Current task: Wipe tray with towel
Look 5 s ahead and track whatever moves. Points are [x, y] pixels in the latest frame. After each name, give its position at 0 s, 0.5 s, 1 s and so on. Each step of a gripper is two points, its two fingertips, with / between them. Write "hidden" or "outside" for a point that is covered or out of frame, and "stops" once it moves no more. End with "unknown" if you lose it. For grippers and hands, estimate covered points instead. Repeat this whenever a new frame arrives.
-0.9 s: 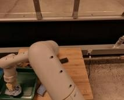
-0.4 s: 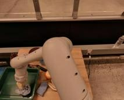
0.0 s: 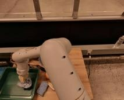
grey patterned towel: [25, 83] [20, 78] [16, 85] [23, 89] [25, 87] [25, 81] [24, 78] [22, 84] [26, 86] [29, 80] [26, 80]
robot's right gripper: [24, 83]/[24, 82] [18, 79]/[18, 78] [14, 86]/[15, 85] [21, 92]/[22, 91] [27, 84]/[28, 83] [29, 76]/[29, 76] [22, 77]/[22, 76] [17, 84]/[17, 83] [26, 87]/[26, 86] [29, 79]/[29, 79] [26, 75]/[26, 74]

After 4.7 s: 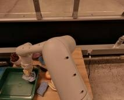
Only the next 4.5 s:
grey patterned towel: [29, 77] [24, 82] [19, 87] [22, 89] [26, 84] [23, 81] [19, 88] [26, 87] [26, 82] [26, 78]
robot's right gripper: [29, 76]/[29, 76] [24, 76]/[24, 76] [14, 86]/[15, 85] [21, 90]/[21, 90] [26, 84]/[27, 83] [21, 80]/[21, 79] [17, 88]/[18, 87] [25, 87]/[25, 86] [28, 77]/[28, 77] [23, 80]/[23, 79]

